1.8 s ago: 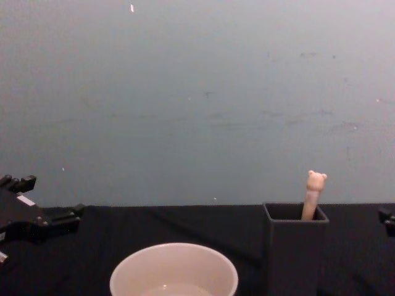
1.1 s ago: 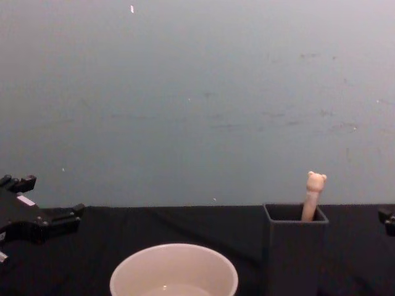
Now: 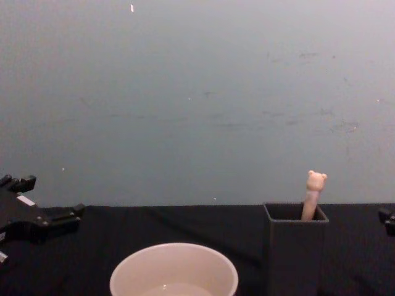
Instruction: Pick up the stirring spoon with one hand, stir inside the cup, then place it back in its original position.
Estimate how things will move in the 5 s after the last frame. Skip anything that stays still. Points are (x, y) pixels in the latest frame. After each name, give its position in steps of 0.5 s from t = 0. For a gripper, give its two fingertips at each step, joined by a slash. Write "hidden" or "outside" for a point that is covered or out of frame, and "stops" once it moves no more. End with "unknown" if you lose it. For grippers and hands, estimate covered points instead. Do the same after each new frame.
spoon with pink bear handle: (304, 236) (304, 236) (304, 236) (304, 236) (304, 236) (304, 236) (304, 236) (303, 236) (301, 233) (302, 189) (296, 147)
robot's right gripper: (386, 214)/outside (379, 209)/outside (356, 189)/(391, 177) (317, 200)/(343, 183) (292, 195)/(318, 178) (288, 199)/(315, 182) (290, 197)/(312, 183) (298, 192)/(307, 187) (298, 188)/(304, 184) (296, 146)/(302, 142) (309, 85)/(314, 81)

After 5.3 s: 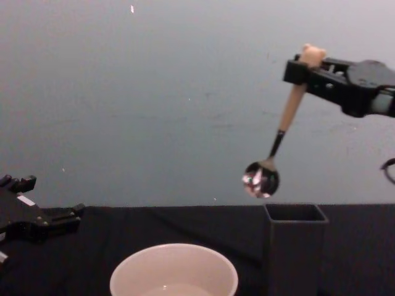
spoon with pink bear handle: (285, 123) (209, 172) (187, 223) (186, 234) (198, 237) (177, 250) (177, 247) (190, 235) (191, 254) (170, 250) (182, 247)
robot's right gripper: (288, 70)/(293, 66) (204, 123)/(209, 116) (175, 185)/(180, 175) (172, 194)/(178, 185) (196, 194)/(202, 185) (171, 215)/(177, 204) (159, 193)/(165, 185) (179, 190)/(185, 182) (183, 213)/(189, 203) (153, 209)/(160, 199) (174, 195)/(180, 187)

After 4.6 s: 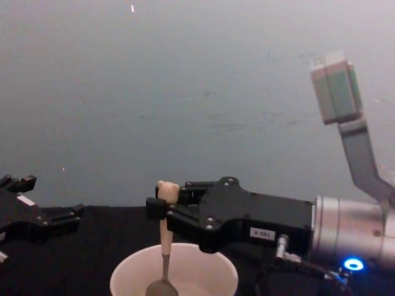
spoon with pink bear handle: (165, 248) (187, 247) (197, 250) (177, 250) (181, 231) (193, 234) (175, 251) (164, 259) (176, 236) (197, 208) (241, 129)
robot's right gripper: (153, 205)/(160, 196) (178, 195)/(185, 187) (191, 207)/(197, 198) (152, 211)/(159, 202) (169, 189)/(177, 182) (191, 190)/(198, 183) (190, 211)/(197, 203) (144, 212)/(151, 202) (165, 194)/(173, 186) (185, 160)/(192, 153) (236, 76)/(242, 71)

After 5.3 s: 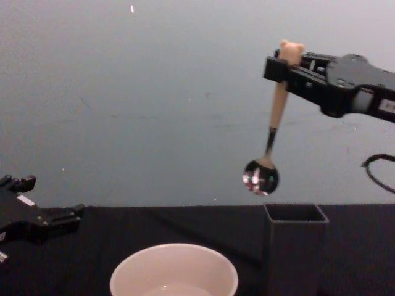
spoon with pink bear handle: (276, 119) (301, 129) (305, 150) (295, 178) (291, 203) (288, 227) (289, 236) (292, 235) (295, 235) (297, 236) (300, 237)
robot's right gripper: (272, 67)/(278, 61) (306, 75)/(312, 70) (300, 96)/(306, 91) (285, 128)/(292, 123) (278, 170)/(286, 166) (277, 191)/(284, 188) (277, 192)/(285, 188) (268, 193)/(289, 182) (263, 197)/(296, 180) (276, 134)/(312, 117) (337, 142)/(382, 125)

